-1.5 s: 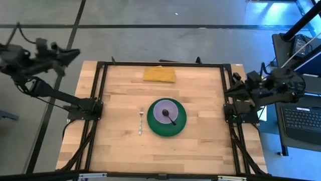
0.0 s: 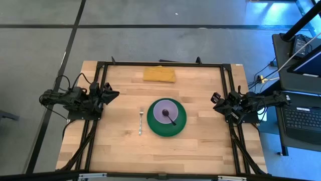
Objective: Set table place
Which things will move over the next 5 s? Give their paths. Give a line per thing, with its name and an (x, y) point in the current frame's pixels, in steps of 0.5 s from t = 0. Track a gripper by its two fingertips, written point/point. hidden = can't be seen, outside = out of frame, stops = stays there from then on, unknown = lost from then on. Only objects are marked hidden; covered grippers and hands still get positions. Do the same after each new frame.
robot's left gripper: (119, 93)/(119, 94) (120, 94)/(120, 95) (123, 97)/(123, 98) (125, 99)/(125, 99) (126, 100)/(126, 101) stops
robot's right gripper: (215, 109)/(214, 108) (214, 110)/(213, 109) (213, 111)/(211, 109) (208, 113)/(207, 111) (203, 115)/(202, 114) stops

